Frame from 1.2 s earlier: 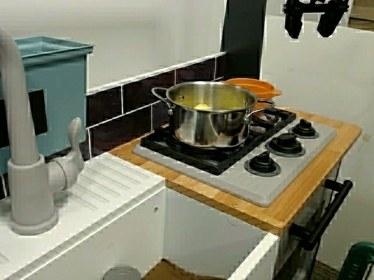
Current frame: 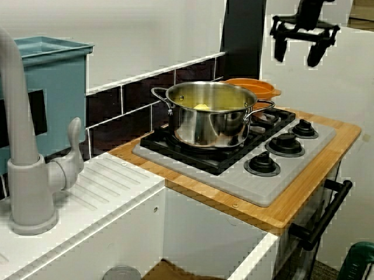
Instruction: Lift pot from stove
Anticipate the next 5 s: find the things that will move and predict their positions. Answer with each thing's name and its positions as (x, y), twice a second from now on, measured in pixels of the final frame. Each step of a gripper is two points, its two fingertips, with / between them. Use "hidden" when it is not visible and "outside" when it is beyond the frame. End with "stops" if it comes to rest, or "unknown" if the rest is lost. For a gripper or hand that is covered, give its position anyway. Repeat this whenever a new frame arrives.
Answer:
orange plastic pot: (250, 95) (250, 95) (250, 95) (250, 95) (250, 95) (250, 95) (250, 95) (250, 95) (245, 96) (239, 96) (237, 95)
black robot gripper: (279, 61)/(311, 66) (263, 69)/(291, 76) (246, 77)/(271, 86) (236, 81)/(260, 91) (229, 82)/(254, 92) (236, 80)/(257, 89) (241, 83)/(260, 92) (243, 93)/(263, 105) (245, 98)/(260, 107) (247, 102)/(256, 107) (250, 101)/(255, 104)

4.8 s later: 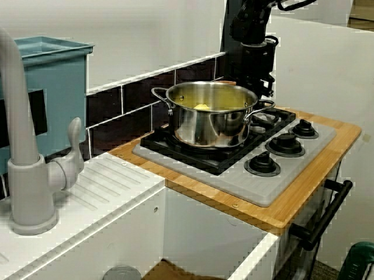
orange plastic pot: (236, 97) (238, 91) (239, 86) (241, 79) (244, 71) (246, 64) (247, 57) (247, 52) (247, 49) (246, 45) (248, 37)
black robot gripper: (249, 104)/(254, 107) (252, 97)/(257, 100) (254, 89)/(259, 93) (257, 82)/(262, 85) (260, 73)/(264, 77) (263, 65)/(267, 69) (264, 59)/(269, 62) (264, 54)/(268, 58) (264, 51)/(268, 54) (264, 47)/(268, 50) (265, 39)/(269, 43)

